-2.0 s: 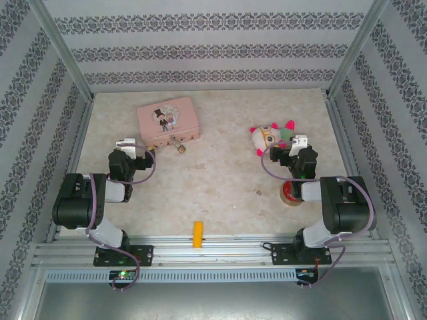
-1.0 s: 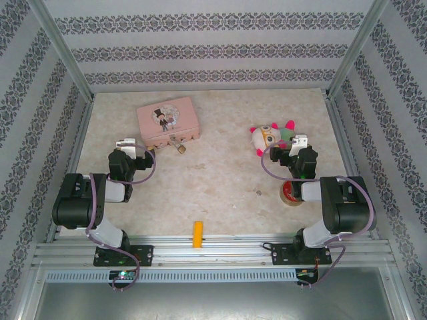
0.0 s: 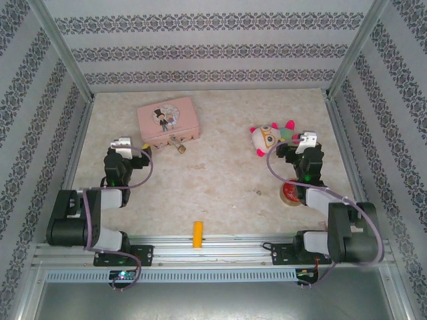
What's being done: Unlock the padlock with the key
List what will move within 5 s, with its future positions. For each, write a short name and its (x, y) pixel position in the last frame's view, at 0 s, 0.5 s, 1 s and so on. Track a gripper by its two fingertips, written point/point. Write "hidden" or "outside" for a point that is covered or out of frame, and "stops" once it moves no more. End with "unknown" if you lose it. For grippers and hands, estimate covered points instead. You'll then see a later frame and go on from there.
robot's left gripper: (122, 145)/(145, 145) (115, 138)/(140, 137) (158, 145)/(181, 152) (162, 148)/(183, 150) (163, 148)/(185, 151) (164, 150)/(185, 152) (164, 150)/(185, 152) (163, 149)/(185, 151) (157, 146)/(179, 145) (173, 138)/(193, 139) (184, 150)/(201, 151)
robot's right gripper: (284, 139)/(307, 142) (276, 145)/(298, 146) (268, 171)/(279, 172) (263, 184)/(270, 186) (257, 188)/(262, 189) (257, 191)/(262, 193) (257, 192)/(263, 194) (260, 193)/(261, 193) (257, 179)/(257, 179) (242, 163)/(242, 163) (224, 157)/(224, 157)

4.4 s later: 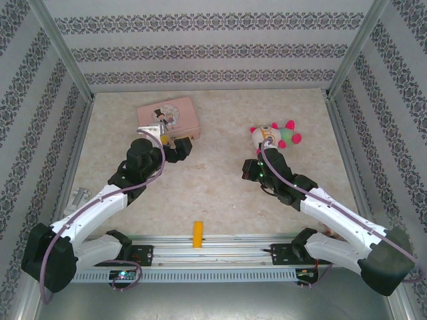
robot's left gripper: (168, 137)/(189, 138) (184, 149)/(202, 150) (188, 149)/(201, 156) (199, 148)/(205, 157) (205, 149)/(210, 157) (205, 142)/(211, 151) (207, 144)/(210, 148) (207, 146)/(208, 146) (203, 142)/(203, 142) stops
robot's right gripper: (245, 164)/(245, 164) (227, 159)/(227, 159) (215, 150)/(215, 150) (211, 145)/(211, 145) (208, 144)/(208, 144) (208, 144)/(208, 144) (207, 145)/(207, 145) (208, 144)/(208, 144) (215, 143)/(219, 146) (206, 140)/(211, 144) (202, 143)/(207, 146)

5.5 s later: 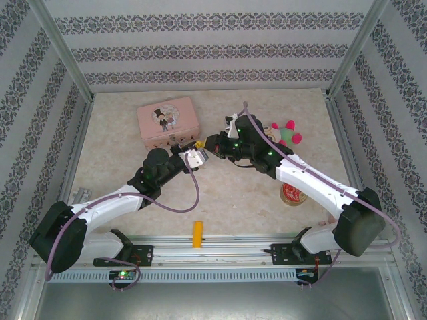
small metal key: (203, 144) (211, 145) (213, 141) (212, 139) (209, 136) (207, 134) (205, 133) (205, 133) (203, 133) (201, 137) (199, 147)
robot's left gripper: (203, 144)/(203, 145) (190, 131)/(208, 153) (183, 124)/(204, 137) (202, 138)/(210, 136) (206, 135)/(209, 134) (205, 133)/(206, 132) (202, 130)/(204, 129) (202, 129)/(203, 128) (202, 129)/(202, 129) (198, 132)/(199, 132) (196, 144)/(196, 144)
robot's right gripper: (203, 146)/(204, 146) (213, 146)/(213, 146) (220, 141)/(220, 141) (216, 141)/(216, 141) (210, 136)/(210, 136) (209, 133)/(209, 133) (207, 133)/(207, 133) (207, 132)/(207, 132) (205, 132)/(206, 133) (215, 141)/(218, 140) (211, 152)/(215, 149)

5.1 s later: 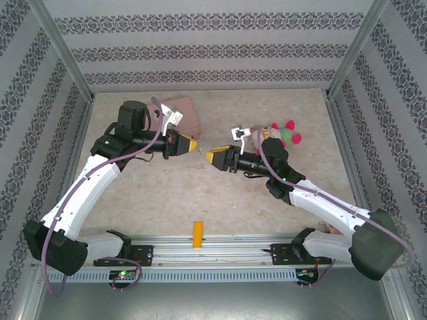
small metal key: (199, 149) (198, 149) (198, 149) (198, 149) (198, 148) (199, 148) (199, 147) (203, 145) (213, 150) (221, 155) (222, 156)
robot's left gripper: (196, 144)/(196, 145) (196, 145)/(196, 145) (197, 146)/(197, 146) (197, 146)/(197, 146) (197, 145)/(197, 145) (197, 145)/(197, 145) (197, 145)/(197, 145) (188, 137)/(200, 144) (171, 134)/(189, 134) (166, 147)/(186, 141) (162, 154)/(183, 147)
robot's right gripper: (207, 155)/(210, 152) (200, 152)/(203, 149) (198, 151)/(200, 149) (198, 152)/(200, 150) (198, 153)/(199, 150) (198, 152)/(199, 150) (200, 151)/(200, 151) (204, 149)/(204, 149) (218, 155)/(218, 155) (223, 159)/(223, 159) (225, 161)/(225, 161)

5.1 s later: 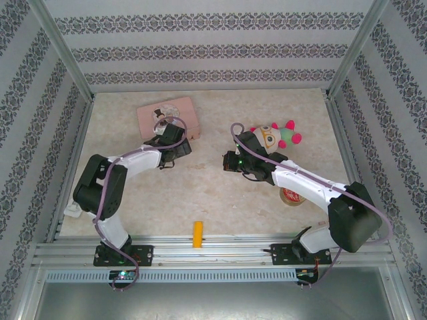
small metal key: (223, 157) (223, 157) (222, 156) (222, 156) (222, 156) (222, 156) (221, 157) (221, 158) (222, 163) (221, 177) (211, 180)
pink case with cartoon lid: (169, 123) (169, 123) (169, 123) (169, 123) (169, 123) (169, 123) (169, 123) (169, 123) (172, 126) (181, 135) (188, 137)
robot's left gripper: (164, 154)/(184, 147) (168, 147)/(187, 140) (165, 152)/(180, 147) (166, 152)/(182, 148) (172, 149)/(186, 147) (172, 150)/(183, 147) (173, 150)/(181, 148) (175, 149)/(180, 148) (181, 154)/(186, 152) (196, 164)/(200, 162) (204, 166)/(208, 164)
robot's right gripper: (225, 161)/(226, 161) (226, 161)/(226, 161) (225, 161)/(225, 161) (225, 161)/(225, 161) (225, 161)/(225, 161) (225, 161)/(225, 161) (224, 162)/(224, 162) (223, 162)/(223, 162) (226, 168)/(226, 168) (224, 183)/(224, 183) (213, 182)/(213, 182)

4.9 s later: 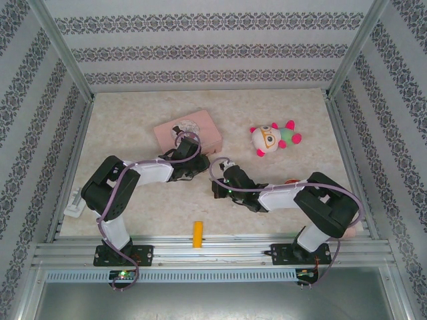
small metal key: (211, 181) (211, 179) (211, 173) (210, 172) (210, 171) (209, 169) stops
robot's right gripper: (213, 184)/(213, 184) (214, 180)/(214, 180) (213, 175)/(213, 175) (212, 174)/(212, 174) (212, 174)/(212, 174) (211, 171)/(211, 171) stops

